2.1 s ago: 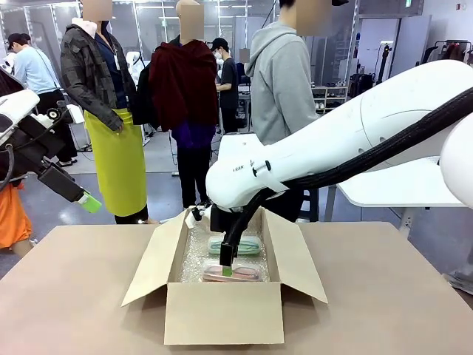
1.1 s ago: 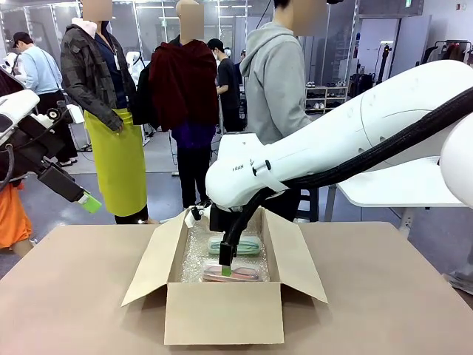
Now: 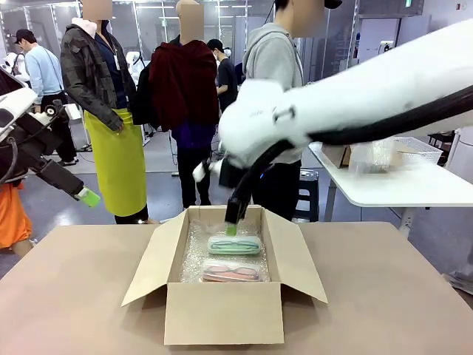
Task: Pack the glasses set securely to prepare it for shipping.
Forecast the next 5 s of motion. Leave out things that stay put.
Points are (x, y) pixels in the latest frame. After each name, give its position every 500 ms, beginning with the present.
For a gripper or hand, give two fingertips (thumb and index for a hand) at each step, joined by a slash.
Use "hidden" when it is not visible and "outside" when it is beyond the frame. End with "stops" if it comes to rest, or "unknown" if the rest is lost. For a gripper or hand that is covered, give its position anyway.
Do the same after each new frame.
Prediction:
bubble wrap sheet: (372, 152) hidden hidden hidden (358, 143) (354, 145) hidden hidden hidden hidden hidden
left gripper: (96, 202)/(90, 206) (110, 206)/(100, 212) (125, 212)/(110, 221) (137, 217)/(119, 228) (133, 218)/(116, 231) (130, 224)/(116, 245) (139, 233)/(127, 255) (149, 242)/(138, 265) (153, 246)/(145, 267) (148, 245)/(144, 254) (146, 240)/(144, 243)
right gripper: (231, 235)/(232, 224) (271, 226)/(275, 217) (316, 226)/(321, 219) (350, 226)/(357, 221) stops
hand on the left: outside outside outside (381, 135)/(386, 142) (371, 140)/(375, 147) (362, 138)/(366, 145) (357, 141)/(359, 148) (353, 144)/(352, 151) (350, 146)/(348, 152) stops

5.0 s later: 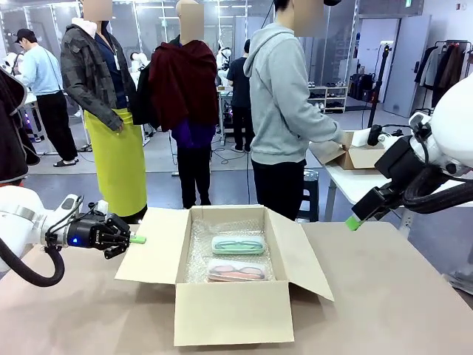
open cardboard box: (230, 268) (230, 268) (210, 273) (158, 275) (98, 276) (67, 274) stops
green glasses case: (238, 245) (238, 245) (225, 247) (181, 249) (126, 250) (99, 250) stops
orange glasses case: (236, 271) (236, 271) (221, 275) (173, 277) (111, 278) (79, 278) (75, 277) stops
bubble wrap sheet: (229, 255) (229, 255) (214, 259) (168, 260) (111, 261) (81, 260) stops
open cardboard box: (359, 151) (359, 151) (359, 151) (359, 151) (359, 151) (359, 151) (358, 150) (355, 147) (351, 141) (335, 138) (311, 137)
left gripper: (146, 240)/(144, 243) (146, 240)/(144, 243) (128, 241)/(127, 244) (76, 242)/(75, 246) outside outside outside outside outside outside (11, 148)/(0, 162)
hand on the left: (347, 144)/(345, 151) (346, 151)/(346, 159) (346, 153)/(347, 162) (346, 153)/(347, 162) (346, 153)/(347, 162) (346, 153)/(347, 162) (344, 153)/(346, 161) (335, 150)/(336, 160) (319, 148)/(317, 158) (293, 145)/(290, 156) (261, 143)/(256, 155)
hand on the right: outside outside outside outside outside outside outside outside (318, 131)/(323, 137) (321, 123)/(327, 129) (327, 110)/(335, 117)

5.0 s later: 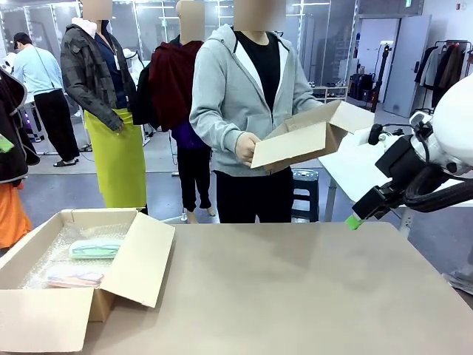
open cardboard box: (311, 137) (311, 128) (310, 149) (304, 190) (252, 222) (234, 238) (229, 249) (223, 261) stops
bubble wrap sheet: hidden hidden (318, 154) (302, 183) (249, 214) (233, 227) (229, 237) (225, 246) stops
left gripper: (11, 148)/(0, 162) (34, 181)/(24, 188) (43, 197)/(36, 201) stops
hand on the left: (261, 143)/(256, 155) (264, 128)/(260, 142) (256, 140)/(245, 159) (244, 150)/(237, 165) (209, 171)/(199, 175) (196, 183)/(187, 187) (191, 193)/(183, 199) (186, 203)/(180, 210) (213, 203)/(206, 210) (247, 201)/(240, 208) (281, 199)/(275, 206)
hand on the right: (327, 110)/(335, 117) (348, 108)/(346, 123) (355, 122)/(360, 134) (330, 148)/(340, 155) (279, 170)/(290, 174) (274, 182)/(280, 187) (282, 192)/(281, 198) (290, 202)/(282, 209) outside outside outside

